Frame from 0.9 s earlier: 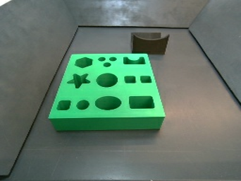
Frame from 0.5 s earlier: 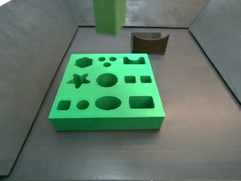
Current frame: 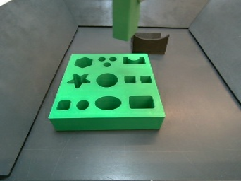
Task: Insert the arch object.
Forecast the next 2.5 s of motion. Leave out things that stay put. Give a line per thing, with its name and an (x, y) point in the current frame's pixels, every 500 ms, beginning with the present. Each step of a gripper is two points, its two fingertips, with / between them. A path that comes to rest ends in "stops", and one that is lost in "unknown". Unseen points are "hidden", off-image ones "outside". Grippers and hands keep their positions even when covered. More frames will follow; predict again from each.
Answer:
green arch block: (126, 16) (129, 19) (130, 26) (131, 36) (134, 42) (136, 46)
robot gripper: (140, 2)/(129, 0) (143, 12)/(132, 8) (143, 23)/(134, 18) (141, 35)/(136, 30) (143, 42)/(140, 37) (144, 49)/(142, 42)

